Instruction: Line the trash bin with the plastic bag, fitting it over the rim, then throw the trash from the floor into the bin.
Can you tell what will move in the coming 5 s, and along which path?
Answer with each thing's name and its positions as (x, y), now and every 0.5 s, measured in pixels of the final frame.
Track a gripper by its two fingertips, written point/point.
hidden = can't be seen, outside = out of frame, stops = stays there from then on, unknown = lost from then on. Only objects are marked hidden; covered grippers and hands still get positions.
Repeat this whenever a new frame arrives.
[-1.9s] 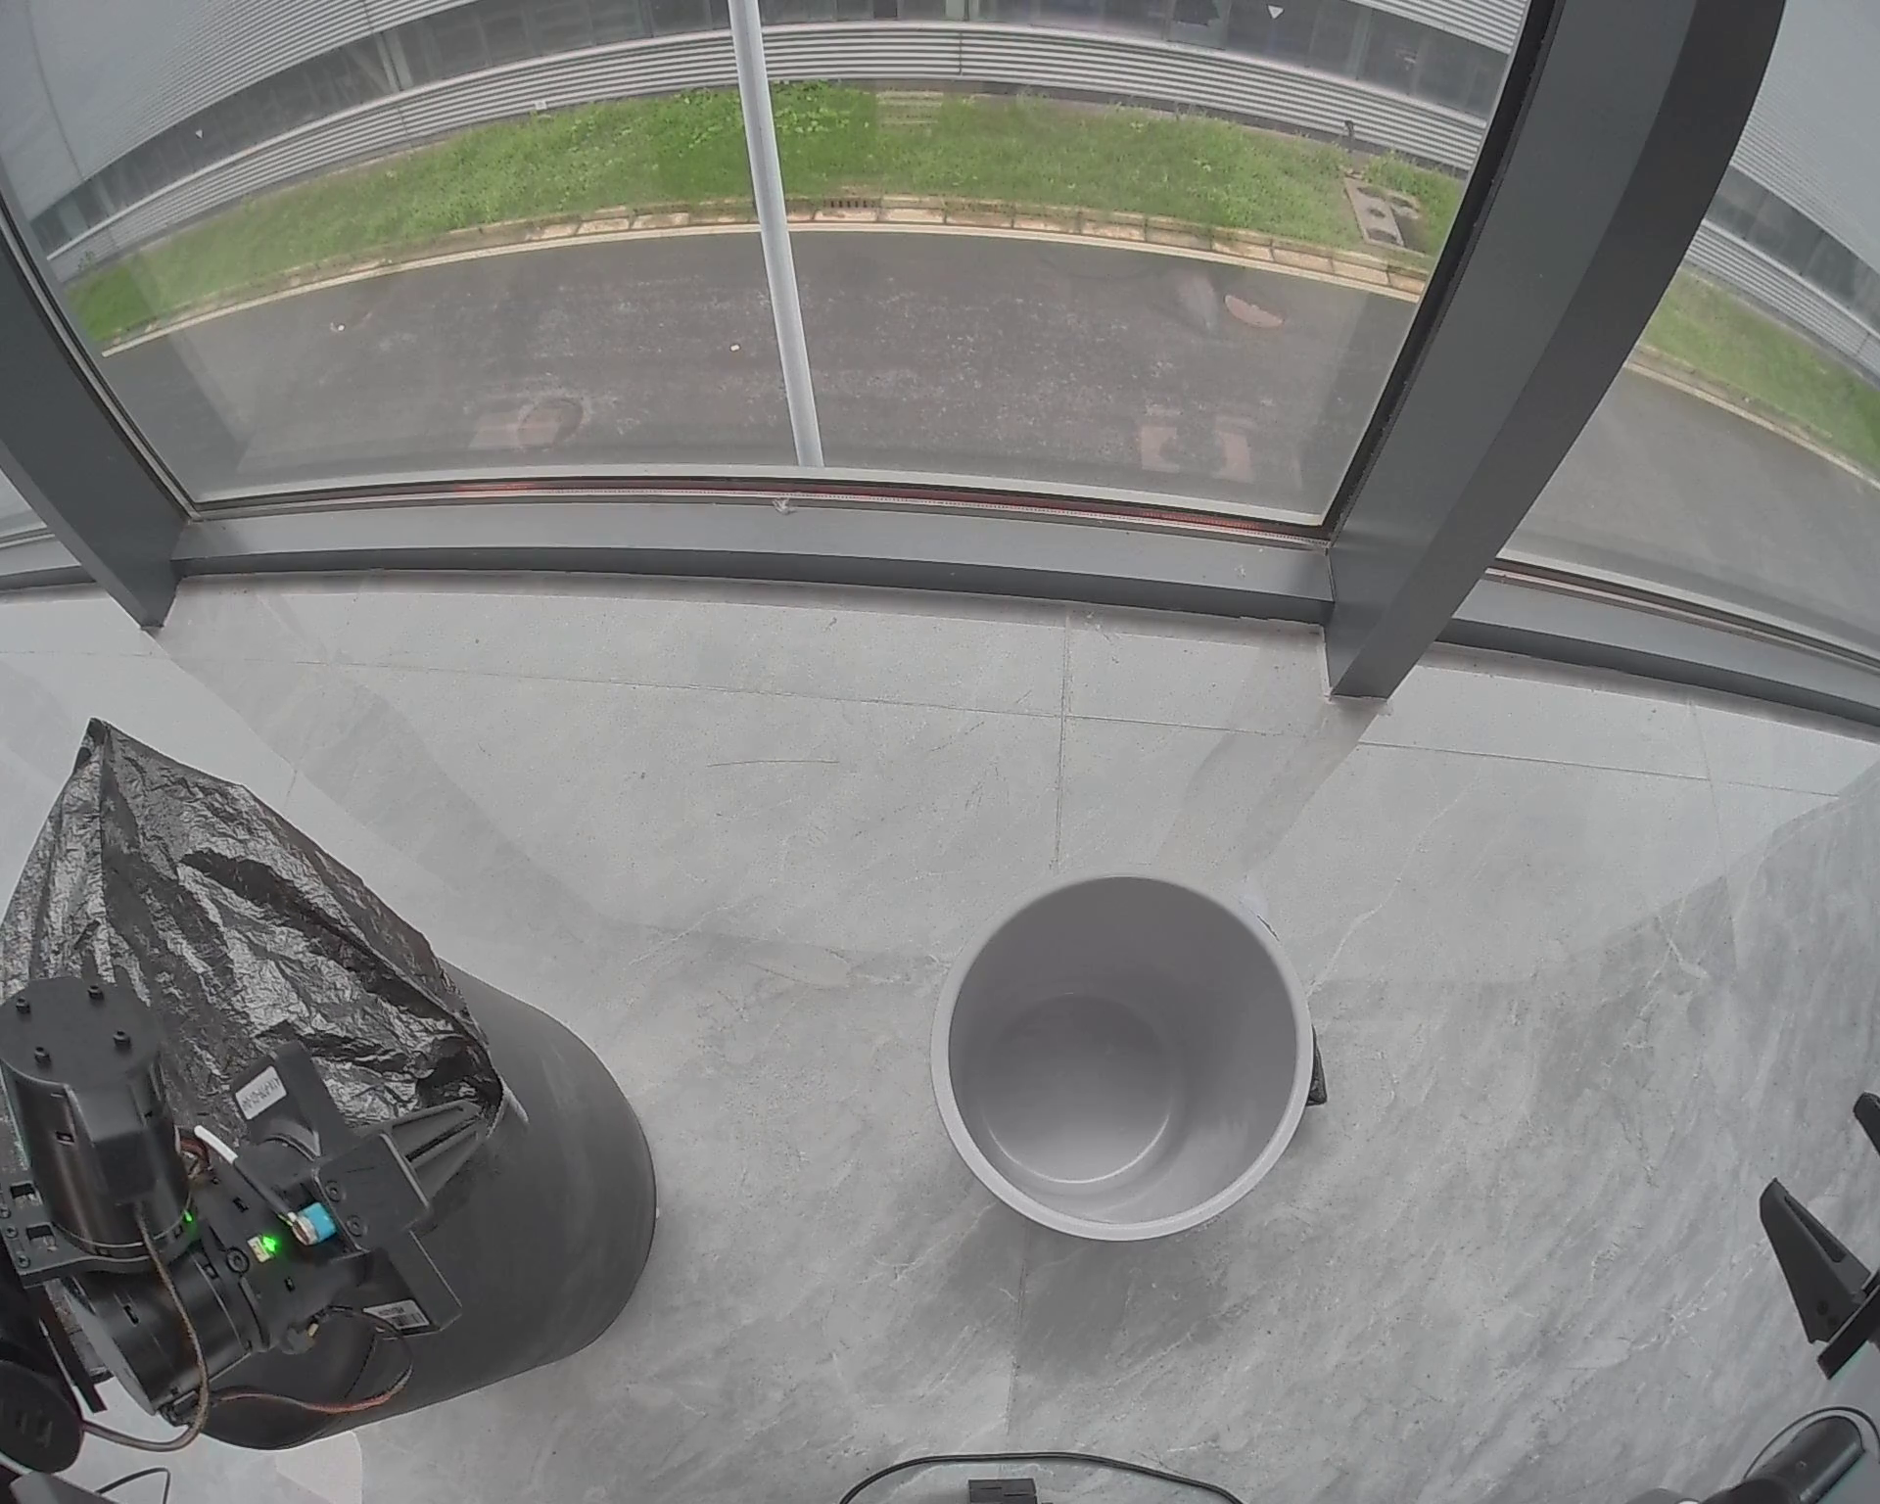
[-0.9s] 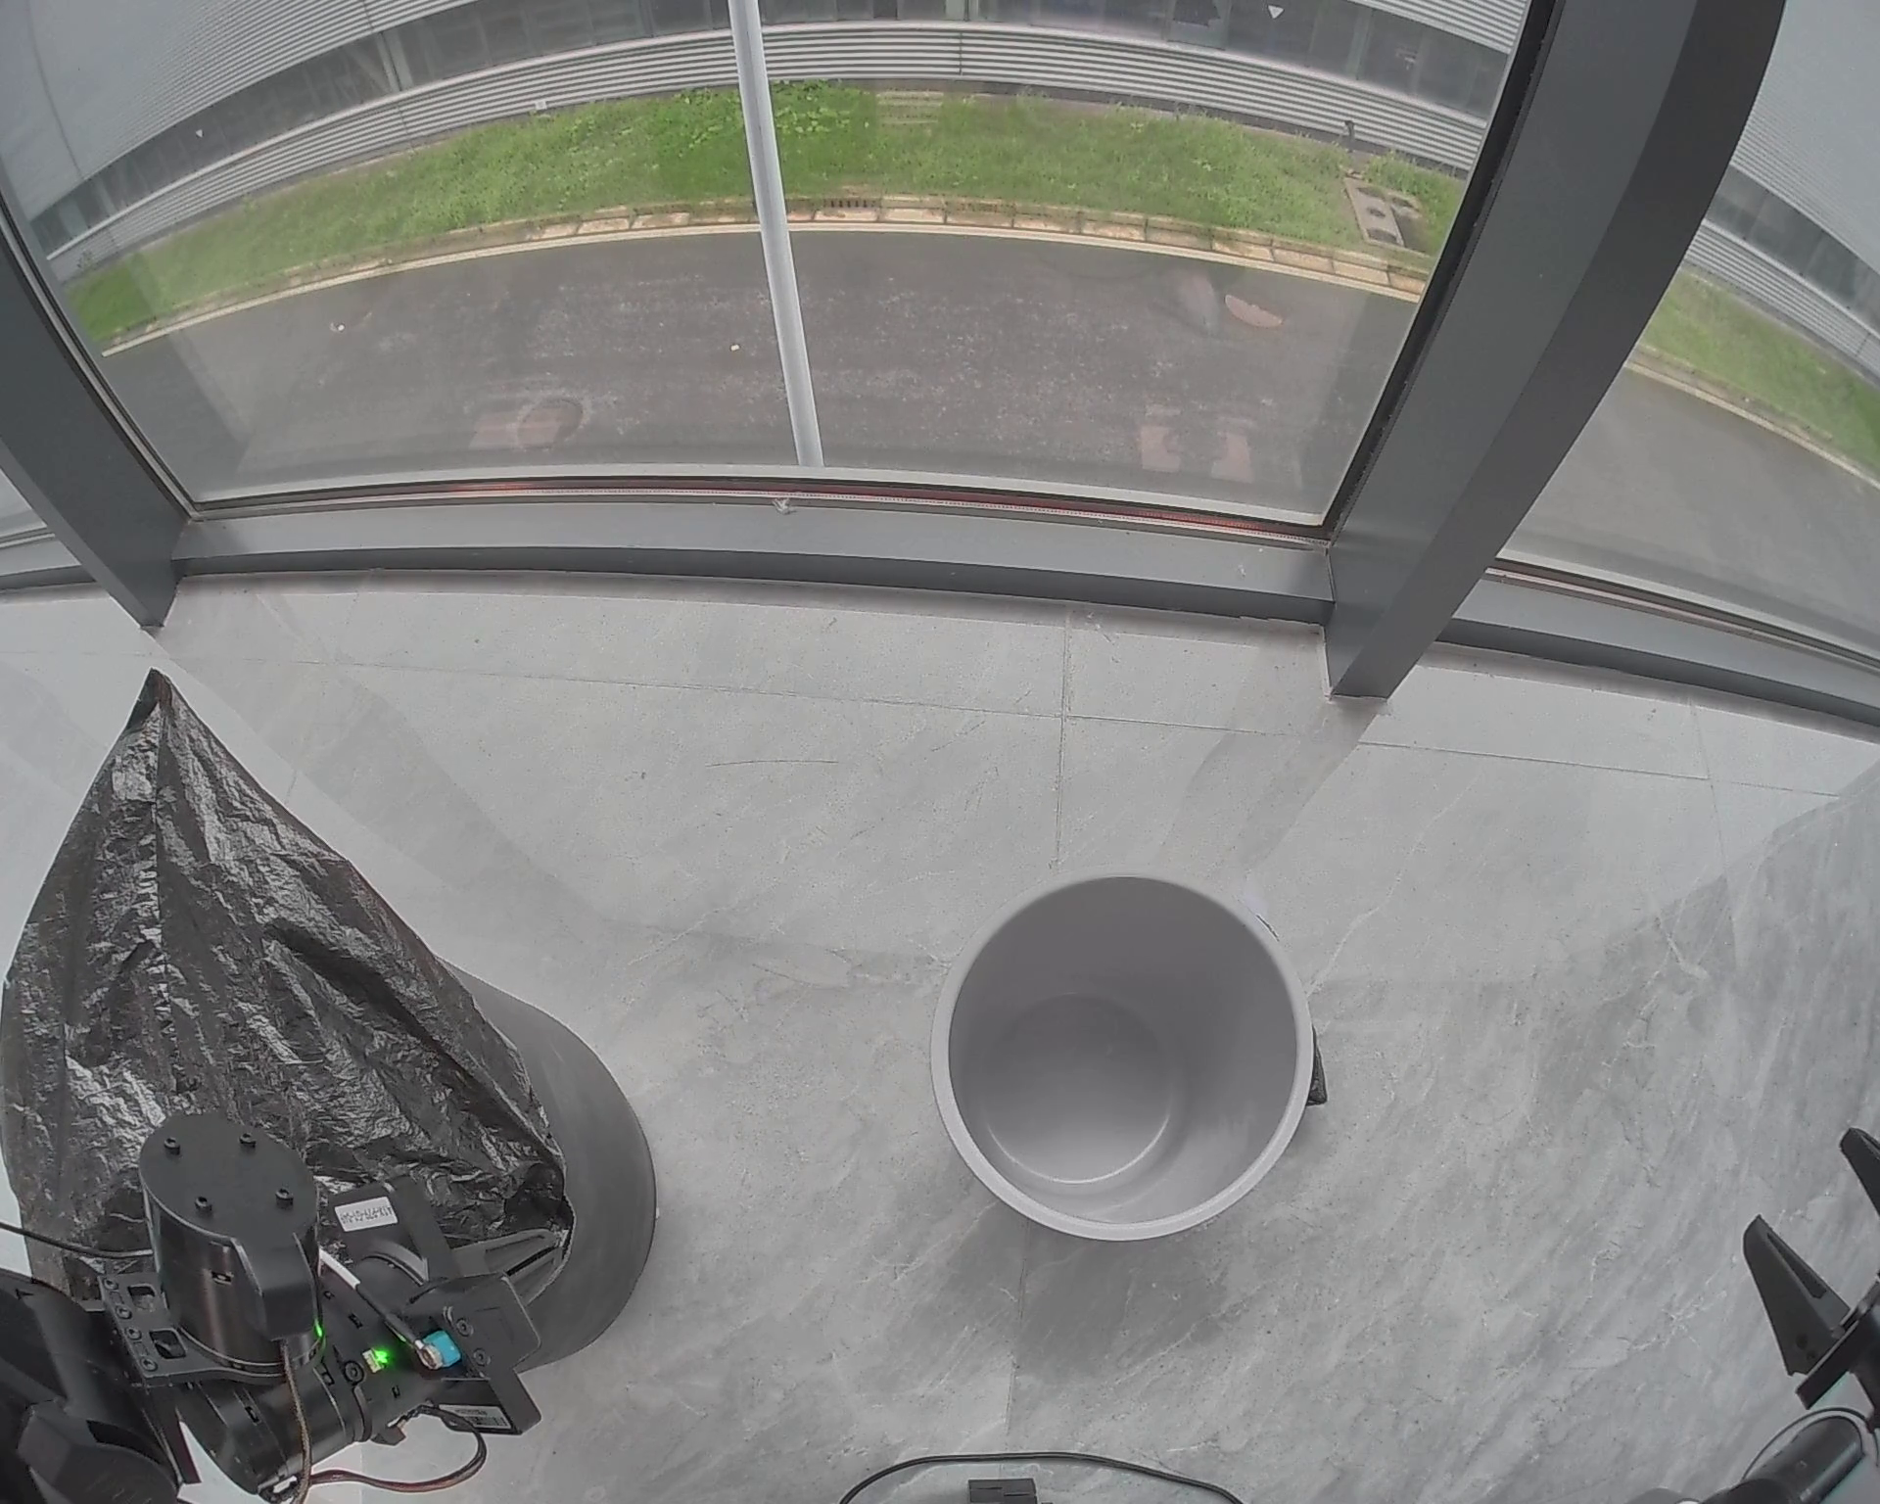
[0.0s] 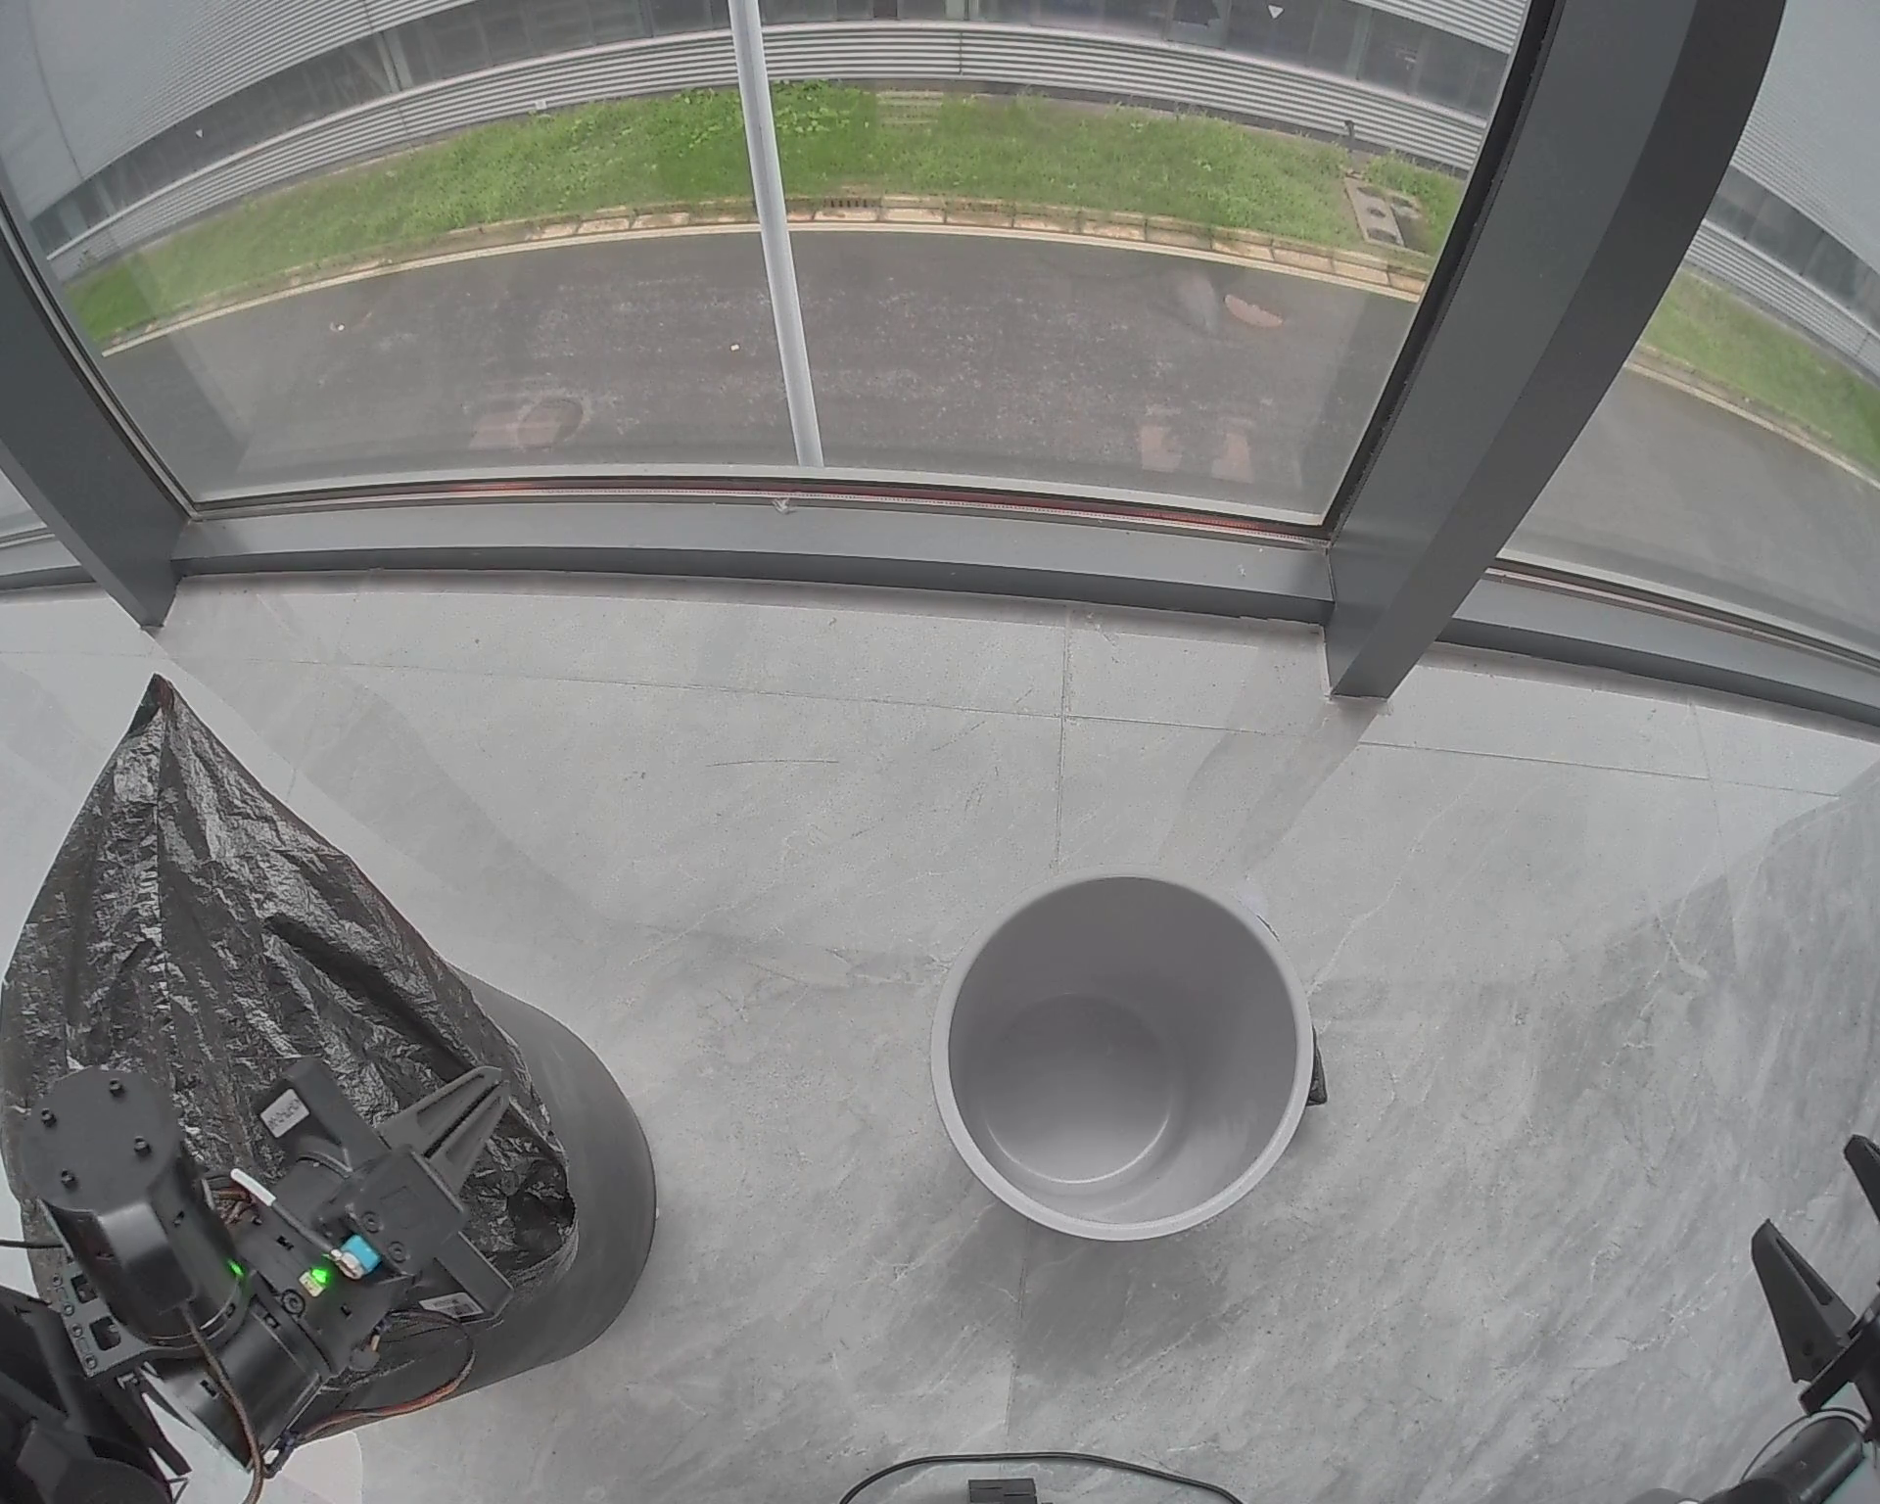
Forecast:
black plastic bag: (253, 1087) (253, 1087) (253, 1087) (253, 1087) (253, 1087) (253, 1087) (253, 1079) (254, 1059) (255, 1040) (260, 1002) (270, 937)
robot's left gripper: (505, 1092)/(511, 1101) (304, 1128)/(312, 1134) (214, 1212)/(222, 1218) (297, 1281)/(305, 1289) (368, 1282)/(375, 1292) (364, 1248)/(483, 1410) (406, 1252)/(517, 1464) (424, 1204)/(517, 1406) (460, 1225)/(597, 1434) (465, 1261)/(591, 1462) (487, 1122)/(639, 1318)
robot's right gripper: (1769, 1227)/(1852, 1148) (1763, 1234)/(1847, 1153) (1745, 1251)/(1828, 1167) (1728, 1232)/(1812, 1155) (1704, 1170)/(1780, 1133) (1708, 1142)/(1782, 1128) (1709, 1135)/(1784, 1125) (1708, 1134)/(1783, 1124) (1704, 1142)/(1780, 1131) (1707, 1142)/(1781, 1130) (1732, 1072)/(1800, 1056)

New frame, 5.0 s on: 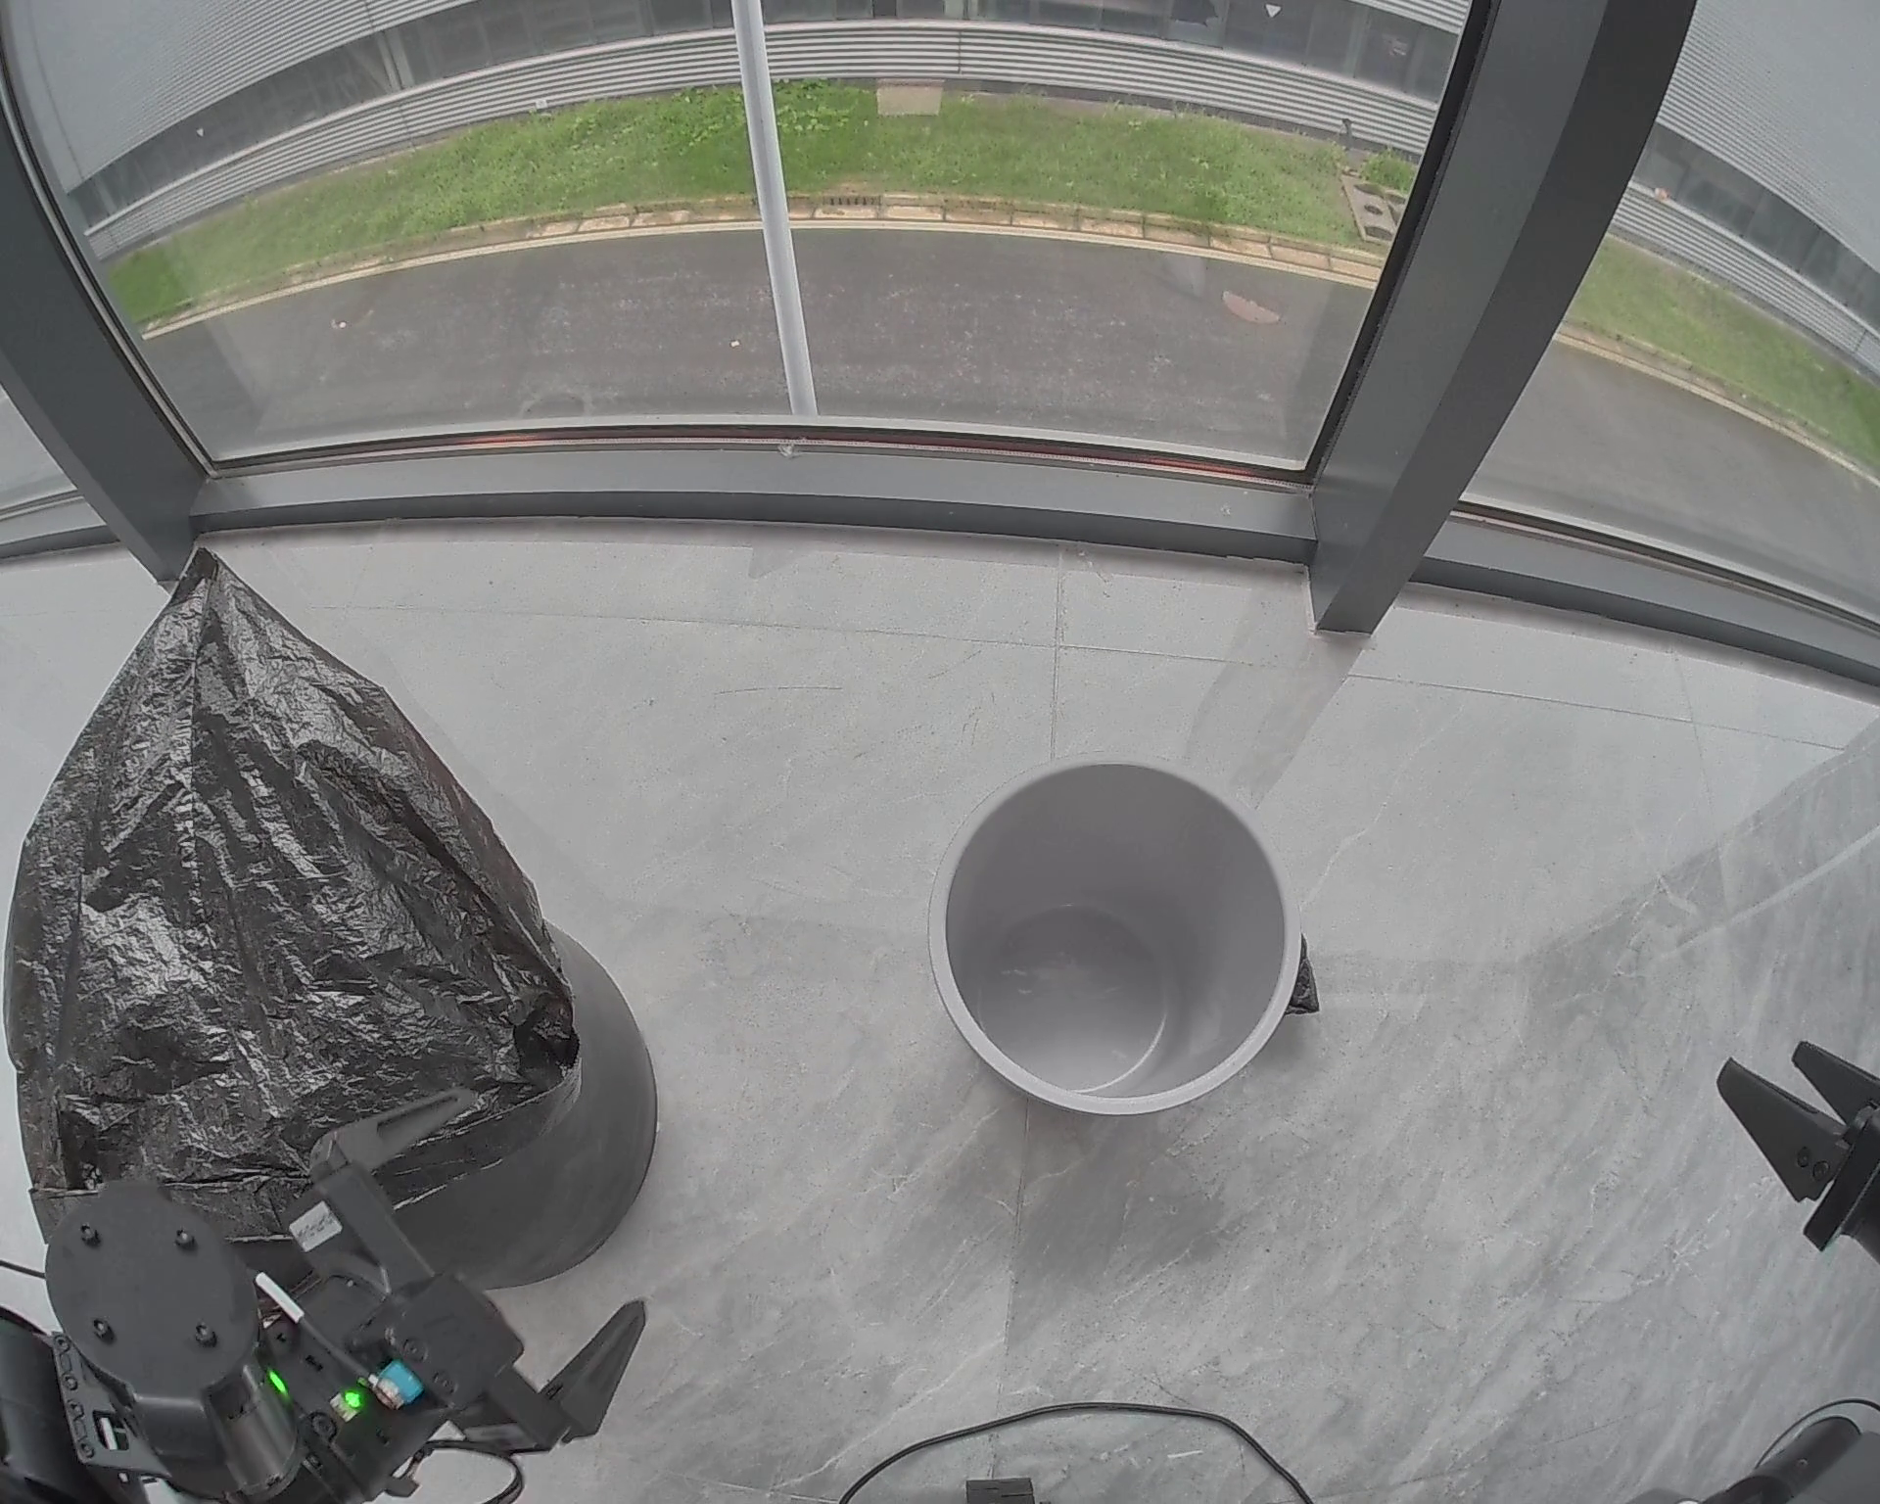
robot's left gripper: (487, 1122)/(639, 1318) (494, 1033)/(714, 1174) (532, 1170)/(699, 1308) (499, 1163)/(637, 1284) (471, 1146)/(608, 1264) (459, 1100)/(601, 1214) (456, 1072)/(601, 1182) (474, 1075)/(562, 1141) (512, 1099)/(517, 1103) (515, 1124)/(521, 1128) (516, 1131)/(522, 1135)

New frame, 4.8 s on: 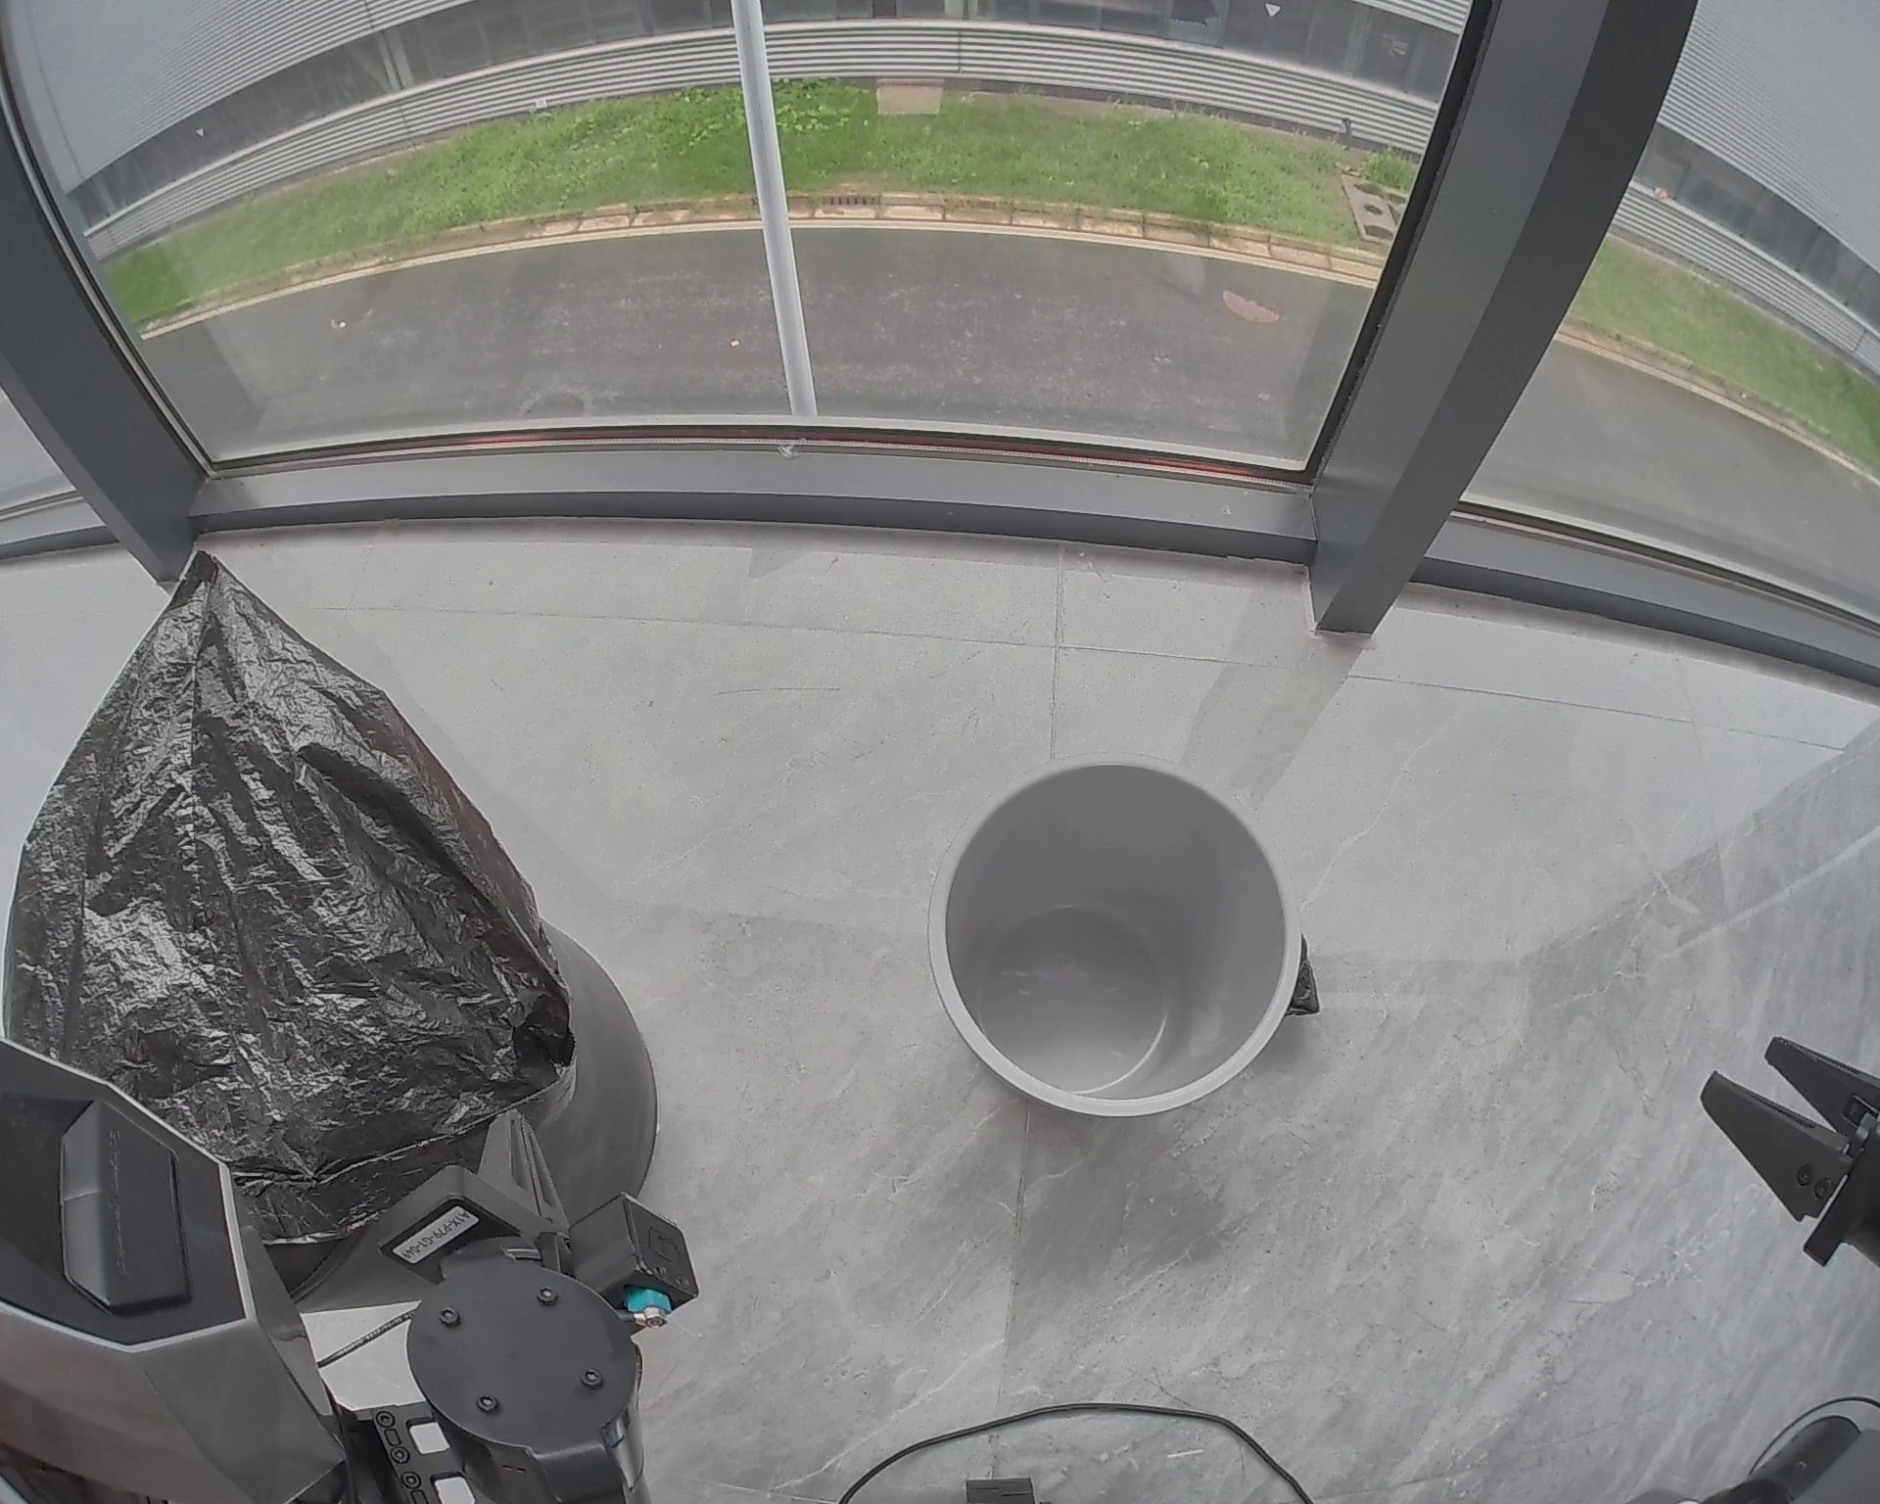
robot's left gripper: (520, 1130)/(526, 1134) (520, 1128)/(526, 1132) (519, 1127)/(525, 1131) (520, 1126)/(526, 1130) (487, 1123)/(543, 1165) (472, 1104)/(612, 1219) (493, 1099)/(628, 1210) (484, 1082)/(619, 1192) (478, 1041)/(598, 1156) (473, 1002)/(583, 1123) (456, 972)/(555, 1098)

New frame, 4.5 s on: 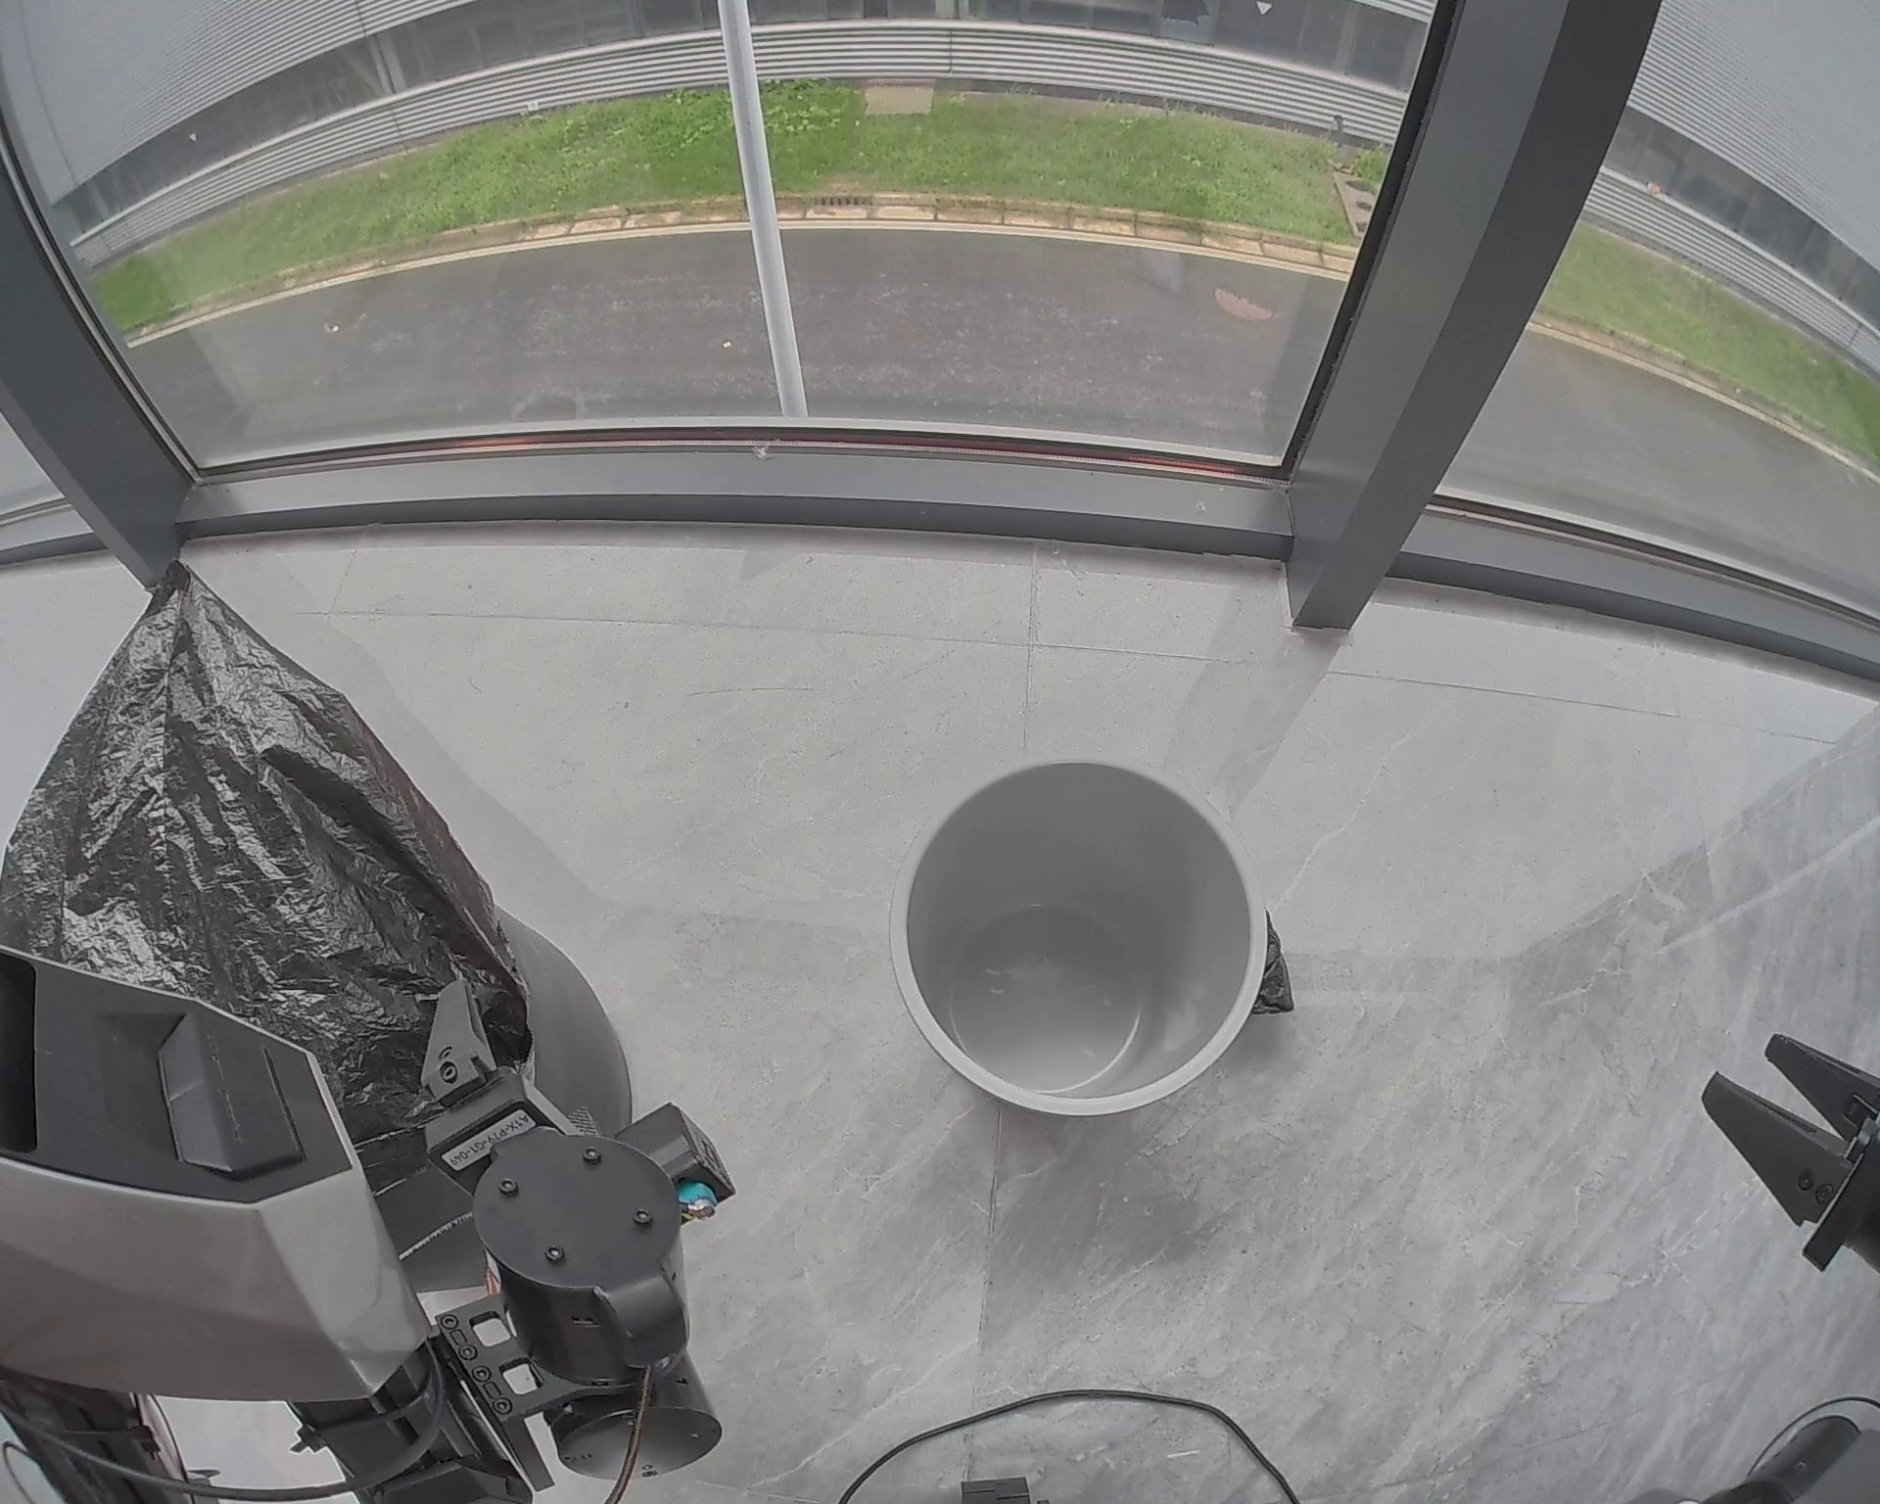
black plastic bag: (241, 946) (241, 949) (241, 951) (241, 952) (241, 952) (241, 952) (239, 952) (236, 950) (233, 947) (237, 941) (246, 900)
robot's left gripper: (473, 1002)/(583, 1123) (456, 972)/(555, 1098) (454, 965)/(555, 1091) (449, 961)/(551, 1087) (442, 963)/(544, 1089) (441, 962)/(542, 1087) (421, 962)/(524, 1089) (406, 977)/(508, 1106) (440, 1020)/(477, 1067) (467, 1016)/(473, 1023) (473, 835)/(483, 838)
robot's right gripper: (1718, 1085)/(1775, 1049) (1717, 1087)/(1774, 1050) (1717, 1087)/(1774, 1051) (1717, 1087)/(1773, 1051) (1717, 1087)/(1774, 1051) (1717, 1088)/(1774, 1051) (1717, 1087)/(1774, 1051) (1717, 1087)/(1774, 1051) (1717, 1087)/(1774, 1051) (1719, 1083)/(1775, 1047) (1738, 937)/(1782, 903)

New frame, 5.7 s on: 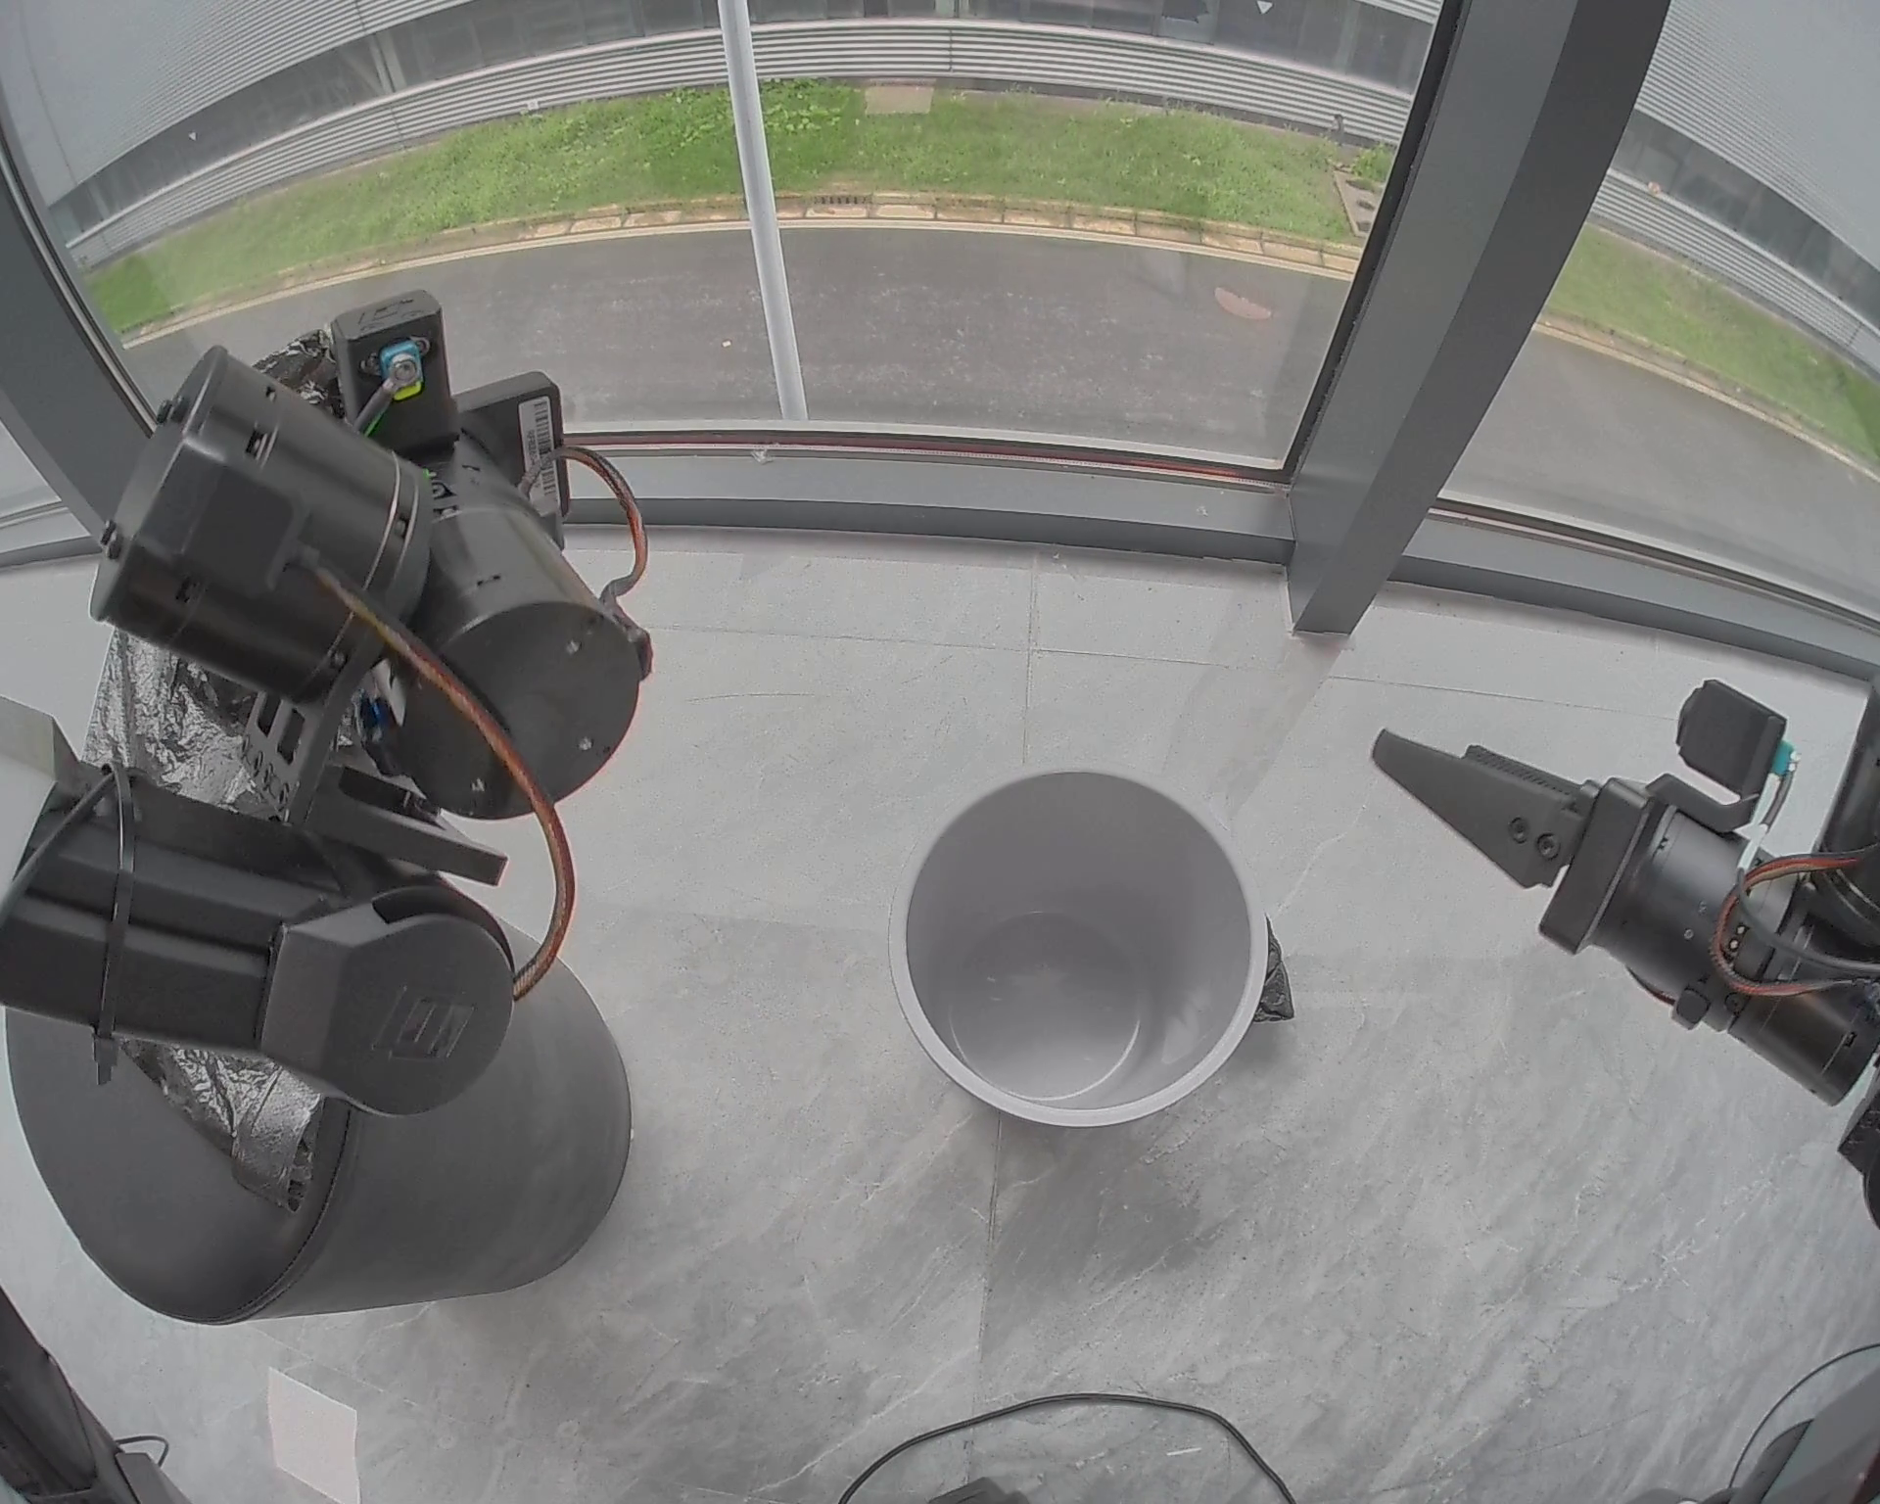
black plastic bag: (279, 734) (323, 681) (408, 573) (496, 460) (574, 383) (706, 535) (702, 578) (700, 566) (732, 546) (728, 551) (709, 556)
robot's left gripper: (390, 431)/(401, 427) (457, 403)/(468, 400) (468, 278)/(483, 275) outside outside outside (639, 342)/(648, 330) (652, 278)/(659, 266) (740, 191)/(749, 176) (768, 166)/(776, 148) (745, 141)/(752, 120)
robot's right gripper: (1386, 753)/(1470, 767) (1321, 805)/(1416, 809) (1323, 804)/(1418, 808) (1326, 803)/(1420, 808) (1329, 801)/(1424, 807) (1329, 803)/(1424, 809) (1289, 835)/(1392, 824) (962, 1028)/(1117, 950) (888, 1071)/(1048, 991) (894, 1021)/(1053, 953) (880, 1041)/(1039, 971)

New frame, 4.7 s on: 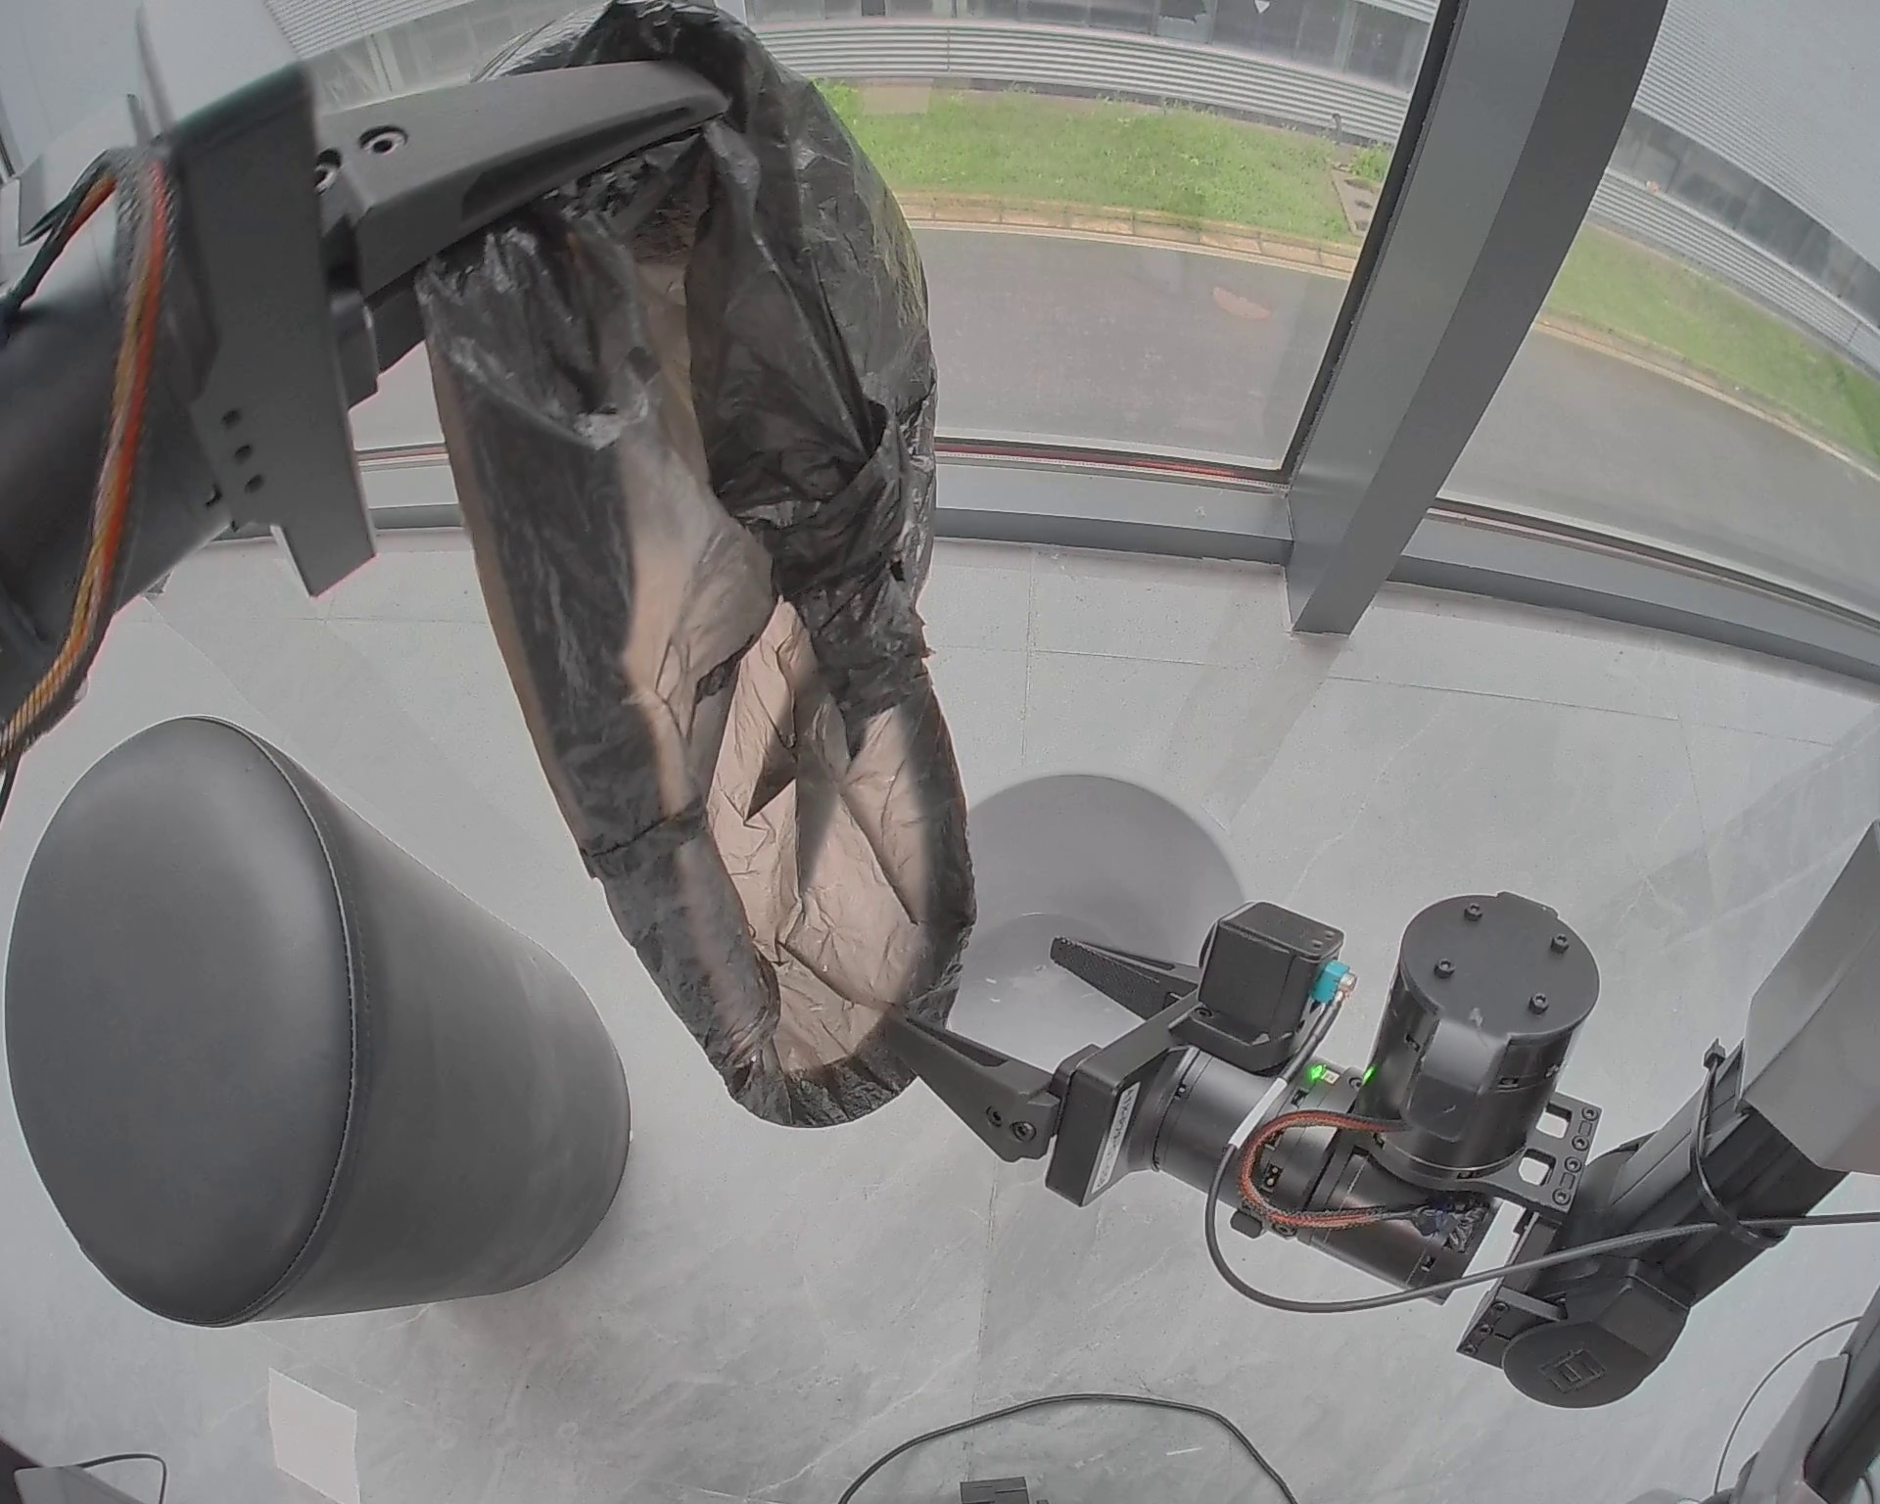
black plastic bag: (720, 552) (702, 558) (740, 596) (737, 602) (852, 799) (940, 963) (1028, 978) (1084, 1038) (1140, 1098) (1117, 1073) (1074, 1027)
robot's left gripper: (753, 145)/(761, 125) (756, 150)/(764, 128) (831, 188)/(840, 164) (825, 185)/(834, 161) (803, 618)/(815, 611) (798, 912)/(810, 914) (854, 1040)/(864, 1041) (931, 1117)/(940, 1115) (977, 1166)/(986, 1164) (943, 1102)/(952, 1100) (938, 1096)/(945, 1093)
robot's right gripper: (900, 1025)/(1057, 958) (863, 1051)/(1024, 976) (816, 1040)/(982, 964) (895, 1024)/(901, 1021) (1060, 1032)/(1066, 1030) (1190, 973)/(1197, 971) (1303, 834)/(1309, 832) (1362, 916)/(1369, 915) (1405, 979)/(1411, 977) (1246, 909)/(1252, 908) (1207, 909)/(1213, 909)

